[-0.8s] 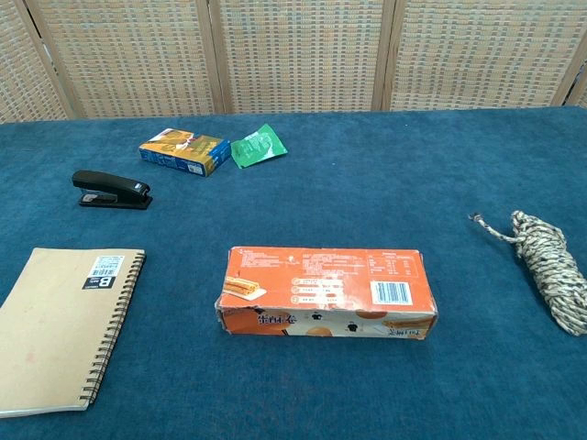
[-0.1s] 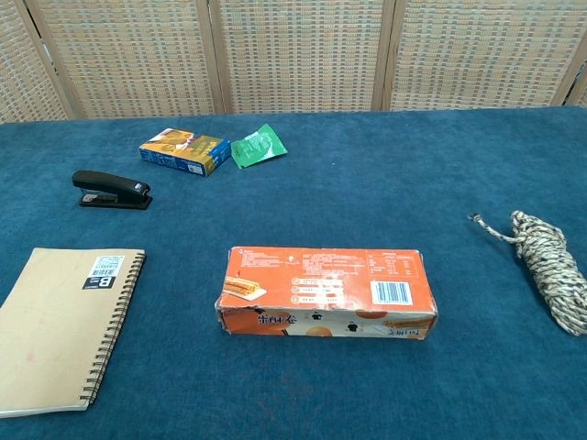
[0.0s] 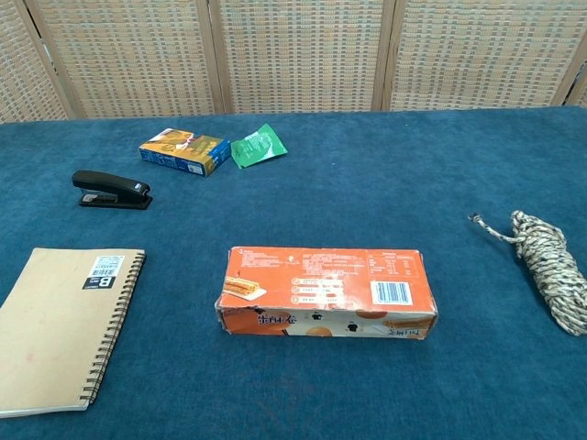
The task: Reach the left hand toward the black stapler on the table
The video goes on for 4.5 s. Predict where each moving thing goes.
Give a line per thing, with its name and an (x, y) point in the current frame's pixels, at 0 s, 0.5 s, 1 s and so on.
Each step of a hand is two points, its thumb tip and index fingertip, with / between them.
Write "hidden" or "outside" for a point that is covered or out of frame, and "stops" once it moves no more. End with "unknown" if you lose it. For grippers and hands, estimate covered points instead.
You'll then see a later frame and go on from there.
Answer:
black stapler: (112, 190) (112, 190) (112, 190) (112, 190) (112, 190) (115, 188) (120, 179) (96, 178) (41, 240) (48, 285)
left robot hand: outside outside (0, 160)/(16, 112) (33, 175)/(56, 128) (79, 197)/(105, 157) (108, 199)/(124, 170) (118, 187)/(129, 164) (94, 188)/(106, 162) (32, 251)/(50, 225) (37, 294)/(61, 272)

